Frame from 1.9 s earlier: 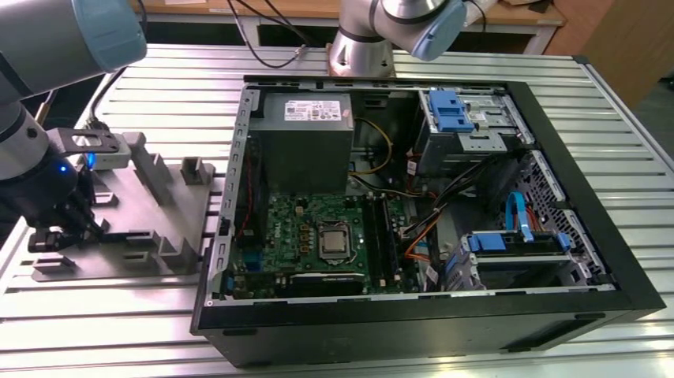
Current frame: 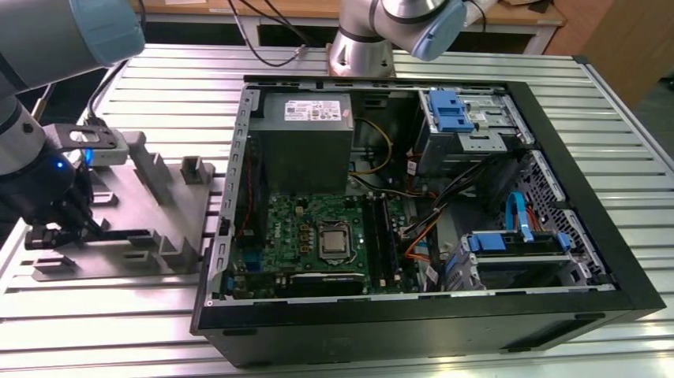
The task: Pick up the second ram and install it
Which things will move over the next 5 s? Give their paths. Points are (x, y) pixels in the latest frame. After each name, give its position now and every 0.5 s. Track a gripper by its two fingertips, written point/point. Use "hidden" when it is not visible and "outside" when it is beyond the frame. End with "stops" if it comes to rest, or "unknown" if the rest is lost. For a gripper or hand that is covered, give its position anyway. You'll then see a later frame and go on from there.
black RAM stick: (98, 235) (96, 234) (95, 233) (93, 231) (90, 228) (85, 224) (81, 220) (77, 216) (73, 213) (69, 209) (65, 205)
gripper: (100, 241)/(99, 242) (99, 241)/(99, 242) (98, 239)/(98, 241) (95, 237)/(95, 238) (92, 234)/(91, 235) (88, 230)/(87, 231) (84, 226)/(83, 227) (80, 222)/(79, 224) (76, 218)/(75, 220) (72, 215)/(71, 216) (68, 211)/(67, 212)

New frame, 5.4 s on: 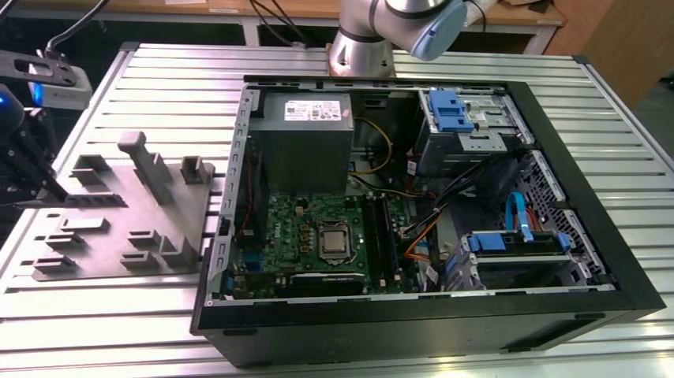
black RAM stick: (62, 201) (58, 197) (53, 193) (48, 188) (43, 183) (38, 177) (32, 172) (26, 166) (21, 160) (15, 154) (9, 148)
gripper: (64, 208)/(63, 209) (60, 203)/(59, 205) (55, 199)/(54, 201) (50, 195)/(50, 196) (45, 190)/(45, 192) (40, 185)/(39, 187) (34, 180)/(33, 181) (28, 174)/(27, 175) (21, 168)/(20, 169) (16, 163)/(15, 165) (9, 157)/(8, 159)

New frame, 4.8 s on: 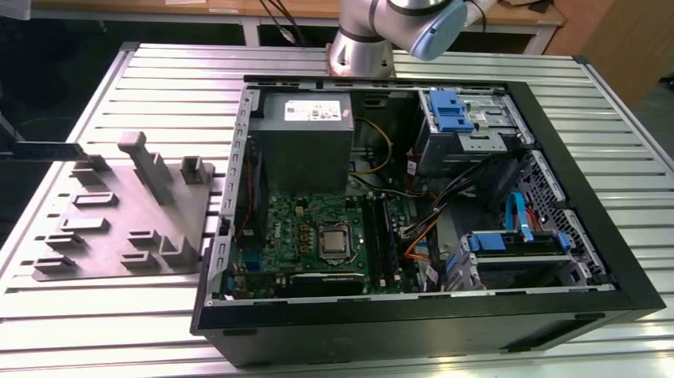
black RAM stick: (12, 151) (6, 144) (2, 137) (0, 131) (0, 131) (0, 130) (3, 130) (11, 130) (21, 130) (34, 130) (47, 130)
gripper: (12, 159)/(11, 161) (4, 152)/(3, 154) outside outside outside outside outside (4, 139)/(3, 141) (16, 139)/(15, 141) (28, 139)/(27, 141) (41, 139)/(40, 140)

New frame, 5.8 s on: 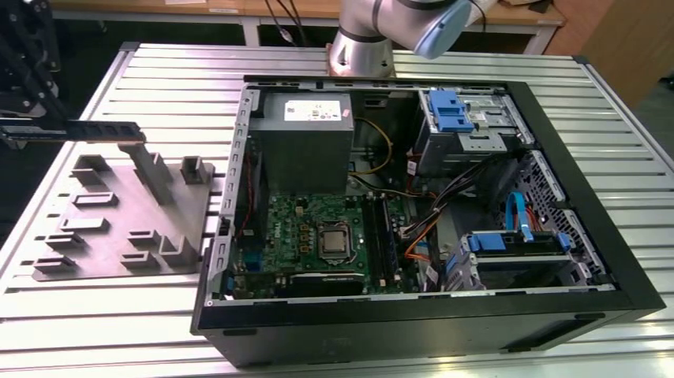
black RAM stick: (67, 130) (80, 130) (93, 130) (106, 130) (118, 130) (126, 130) (139, 130) (154, 130) (166, 130) (177, 130) (189, 130)
gripper: (64, 138)/(63, 140) (79, 138)/(78, 140) (91, 138)/(90, 140) (103, 138)/(102, 140) (114, 138)/(113, 139) (123, 138)/(122, 139) (134, 137)/(134, 139) (149, 137)/(148, 139) (161, 137)/(160, 139) (172, 137)/(172, 139) (184, 137)/(184, 138)

